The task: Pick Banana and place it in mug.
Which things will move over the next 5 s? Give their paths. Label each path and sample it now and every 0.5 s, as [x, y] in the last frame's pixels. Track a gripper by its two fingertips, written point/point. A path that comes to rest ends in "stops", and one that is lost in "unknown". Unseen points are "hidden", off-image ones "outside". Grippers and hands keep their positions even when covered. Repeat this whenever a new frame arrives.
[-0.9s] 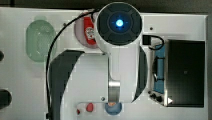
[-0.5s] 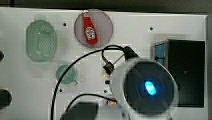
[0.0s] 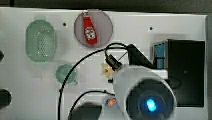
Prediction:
gripper: [130, 81]/[114, 63] [123, 78]/[109, 69] [122, 77]/[107, 75] [118, 77]/[105, 76] [117, 74]/[109, 73] [116, 77]/[110, 77] [122, 73]/[115, 73] [116, 79]/[107, 78] [76, 87]/[69, 86] [67, 83]/[61, 81] [68, 78]/[60, 76]

